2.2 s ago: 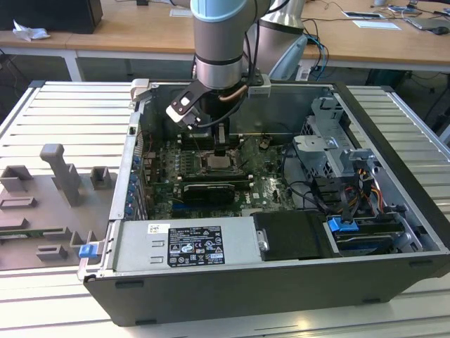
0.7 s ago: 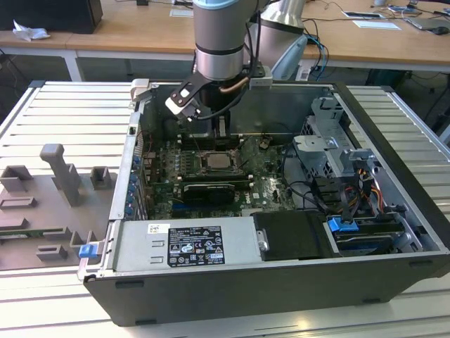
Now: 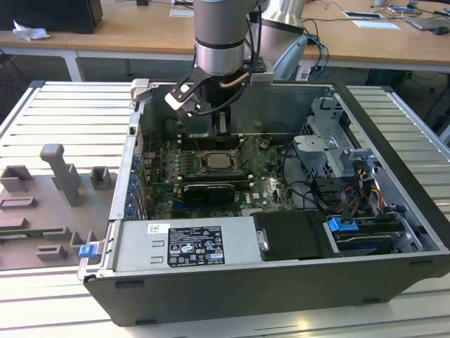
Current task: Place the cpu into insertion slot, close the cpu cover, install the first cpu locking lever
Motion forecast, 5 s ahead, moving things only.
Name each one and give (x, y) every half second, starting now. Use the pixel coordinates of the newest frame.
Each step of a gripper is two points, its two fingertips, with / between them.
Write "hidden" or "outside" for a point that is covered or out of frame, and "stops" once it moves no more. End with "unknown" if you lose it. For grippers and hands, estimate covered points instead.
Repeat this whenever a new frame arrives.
gripper: (222, 158)/(222, 157) (223, 154)/(223, 154) (223, 148)/(223, 148) (223, 147)/(223, 146) (234, 146)/(234, 146) (245, 146)/(245, 146) (255, 149)/(255, 149) (264, 150)/(264, 149) (268, 151)/(268, 151) stops

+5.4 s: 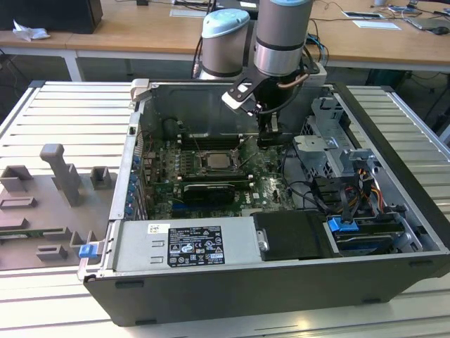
metal CPU socket cover: (245, 151) (240, 150) (235, 151) (229, 154) (224, 158) (220, 160) stops
gripper: (265, 155)/(265, 155) (260, 155)/(260, 155) (252, 156)/(252, 155) (246, 157)/(246, 157) (239, 160)/(239, 159) (234, 162)/(234, 162) (228, 163)/(228, 163) (222, 164)/(222, 163) (219, 164)/(219, 164) (219, 164)/(219, 164) (219, 157)/(219, 157)

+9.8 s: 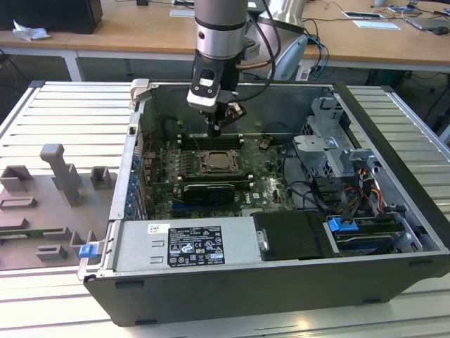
gripper: (215, 148)/(215, 147) (215, 148)/(215, 147) (215, 147)/(215, 147) (214, 148)/(214, 147) (214, 148)/(214, 148) (214, 148)/(213, 148) (213, 148)/(213, 148) (213, 149)/(213, 149) (213, 149)/(213, 149) (214, 149)/(213, 149) (205, 150)/(205, 150)

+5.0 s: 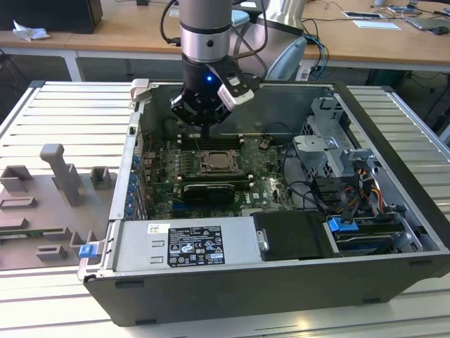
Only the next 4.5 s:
thin metal CPU locking lever: (196, 143) (196, 143) (196, 143) (196, 143) (196, 143) (197, 143) (199, 142) (203, 143) (209, 143) (214, 144)
gripper: (205, 150)/(205, 150) (204, 148)/(204, 148) (193, 150)/(193, 150) (188, 150)/(188, 150) (186, 149)/(186, 149) (185, 146)/(185, 146) (188, 146)/(188, 146) (204, 145)/(204, 145) (214, 144)/(214, 144) (216, 147)/(216, 147)

